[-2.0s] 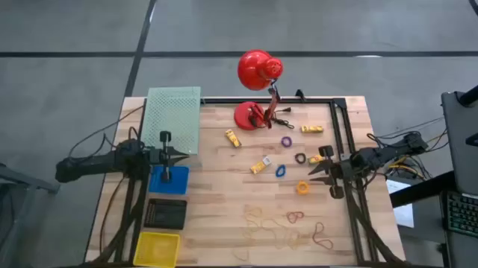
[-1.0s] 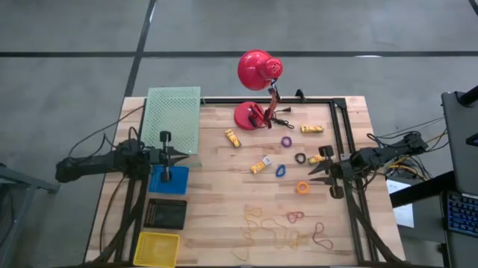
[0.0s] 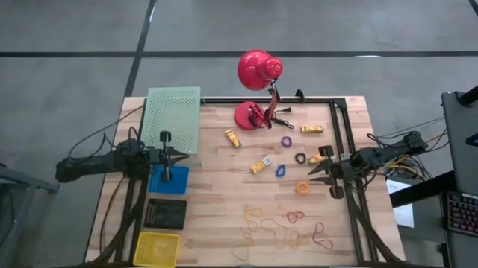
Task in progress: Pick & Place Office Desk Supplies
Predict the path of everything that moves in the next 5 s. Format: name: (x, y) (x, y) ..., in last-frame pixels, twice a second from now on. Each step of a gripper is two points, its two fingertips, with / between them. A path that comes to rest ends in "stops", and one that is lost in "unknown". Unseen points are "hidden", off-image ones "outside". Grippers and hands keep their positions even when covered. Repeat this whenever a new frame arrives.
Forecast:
robot's right gripper: (310, 180)/(308, 175) (310, 180)/(308, 175) (310, 180)/(308, 175) (310, 180)/(308, 175) (310, 180)/(308, 176) (316, 187)/(313, 184) (320, 186)/(317, 182) (303, 178)/(301, 174) (296, 178)/(295, 174) (292, 175)/(291, 172) (285, 177)/(283, 173)

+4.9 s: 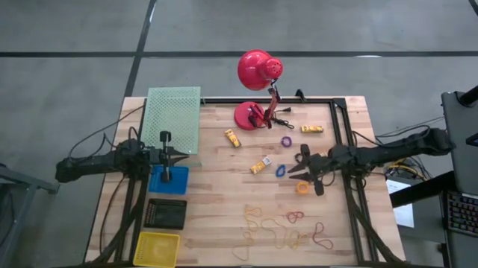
robot's right gripper: (288, 177)/(286, 173) (271, 180)/(270, 176) (257, 183)/(257, 179) (252, 182)/(252, 179) (253, 184)/(253, 181) (253, 184)/(253, 181) (253, 184)/(253, 181) (252, 184)/(252, 180) (254, 199)/(253, 194) (253, 206)/(252, 198) (251, 214)/(249, 206)

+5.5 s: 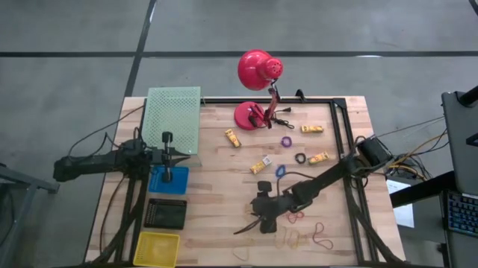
robot's right gripper: (251, 214)/(250, 205) (254, 213)/(253, 205) (254, 213)/(254, 207) (253, 211)/(253, 211) (246, 210)/(246, 210) (250, 206)/(250, 206) (254, 211)/(254, 206) (255, 209)/(255, 205) (255, 210)/(255, 209) (252, 205)/(252, 205) (240, 205)/(240, 205)

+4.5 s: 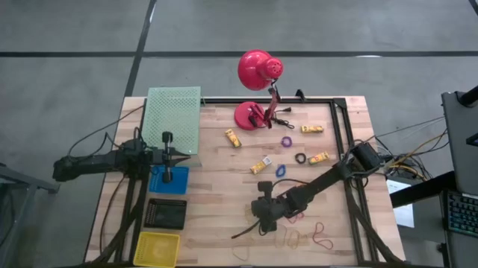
yellow rubber band: (252, 217) (246, 213) (233, 217) (222, 220) (217, 226) (223, 223) stops
robot's right gripper: (252, 205)/(252, 205) (240, 205)/(240, 205) (228, 210)/(228, 209) (219, 216)/(219, 216) (212, 223)/(212, 223) (212, 218)/(212, 218) (212, 218)/(212, 218) (220, 213)/(220, 213) (251, 197)/(251, 197) (265, 182)/(265, 182) (281, 172)/(281, 172)

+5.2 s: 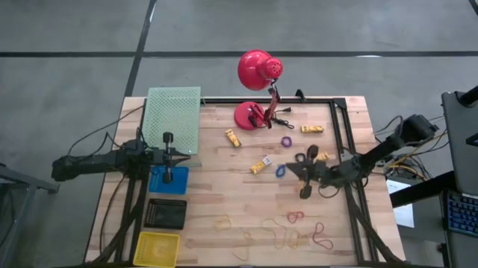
robot's left gripper: (192, 158)/(192, 159) (192, 158)/(192, 159) (192, 158)/(192, 159) (192, 158)/(192, 159) (192, 158)/(192, 159) (192, 158)/(192, 159) (191, 158)/(191, 159) (197, 161)/(197, 162) (204, 178)/(205, 180) (207, 198)/(207, 201) (216, 208)/(216, 219)
robot's right gripper: (286, 164)/(286, 164) (297, 156)/(297, 156) (302, 152)/(302, 152) (299, 158)/(299, 158) stops

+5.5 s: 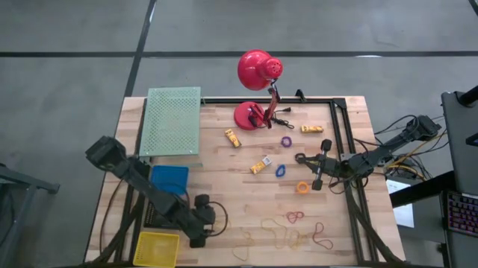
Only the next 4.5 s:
robot's left gripper: (215, 218)/(214, 231) (219, 216)/(218, 229) (219, 217)/(219, 227) (219, 222)/(219, 223) (218, 219)/(218, 219) (211, 214)/(211, 214) (192, 222)/(192, 222) (167, 235)/(167, 235) (155, 246)/(155, 246) (159, 248)/(159, 248)

